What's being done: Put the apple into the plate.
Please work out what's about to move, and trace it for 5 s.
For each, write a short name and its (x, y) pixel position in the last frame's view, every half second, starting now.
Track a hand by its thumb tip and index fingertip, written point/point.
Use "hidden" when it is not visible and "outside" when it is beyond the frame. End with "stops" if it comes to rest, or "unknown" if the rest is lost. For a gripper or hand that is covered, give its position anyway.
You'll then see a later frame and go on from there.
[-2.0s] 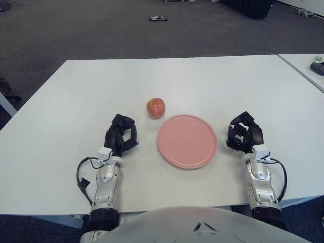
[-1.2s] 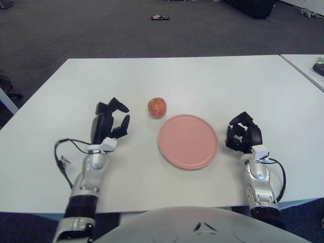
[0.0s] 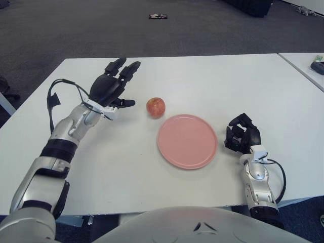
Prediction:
left robot hand: (135, 103)/(140, 63) (141, 106)/(152, 67) (146, 107)/(160, 73) (150, 109)/(167, 78) (152, 111)/(171, 82) (154, 113)/(173, 87) (155, 116)/(175, 91) (156, 117)/(175, 93) (156, 118)/(174, 95) (157, 118)/(172, 96) (157, 117)/(169, 101)
right robot hand: (228, 127)/(229, 125) (228, 127)/(229, 125) (229, 127)/(230, 125) (229, 127)/(231, 125) (231, 128)/(232, 126) (232, 129)/(233, 127) (233, 130)/(234, 128) (233, 130)/(234, 128) stops

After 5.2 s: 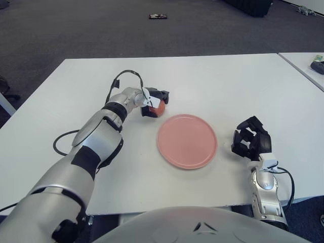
red apple: (156, 107) (155, 107) (153, 108) (152, 107) (152, 107) (152, 107) (151, 107) (151, 106) (150, 102) (152, 93) (159, 102)
left robot hand: (157, 116)/(167, 104) (156, 118)/(166, 106) (153, 118)/(165, 107) (152, 117)/(164, 107) (152, 117)/(164, 107) (151, 117)/(164, 107) (151, 117)/(164, 106) (151, 116)/(162, 104) (150, 112)/(162, 100) (151, 103)/(165, 92) (156, 112)/(173, 102)

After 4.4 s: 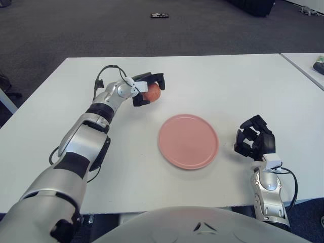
red apple: (151, 92) (158, 100) (165, 109) (171, 121) (176, 136) (179, 134) (182, 132) (185, 130) (188, 135) stops
pink plate: (187, 141) (187, 141) (187, 141) (188, 141) (189, 141) (193, 141) (196, 141) (199, 141) (202, 145) stops
left robot hand: (150, 102)/(163, 90) (155, 110)/(171, 100) (160, 119)/(179, 111) (164, 131)/(185, 126) (168, 144)/(188, 146) (172, 143)/(191, 144) (176, 143)/(194, 141) (180, 142)/(197, 139) (185, 150)/(209, 132) (186, 151)/(213, 121) (187, 150)/(209, 113)

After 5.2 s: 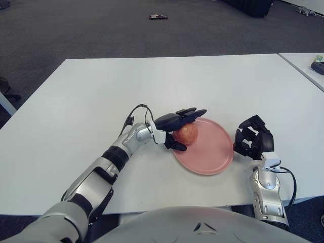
red apple: (185, 133) (186, 132) (192, 135) (190, 134) stops
left robot hand: (187, 149)/(207, 110) (184, 134)/(193, 93) (177, 123)/(176, 83) (170, 114)/(162, 78) (151, 100)/(144, 83) (136, 101)/(135, 96) (134, 106)/(136, 104) (136, 109)/(138, 106) (135, 110)/(138, 108) (135, 112)/(138, 110) (135, 113)/(138, 111)
right robot hand: (238, 130)/(239, 128) (237, 130)/(239, 128) (237, 130)/(238, 128) (237, 130)/(238, 128) (237, 129)/(238, 127) (235, 129)/(236, 127) (233, 129)/(235, 127) (233, 129)/(234, 126) stops

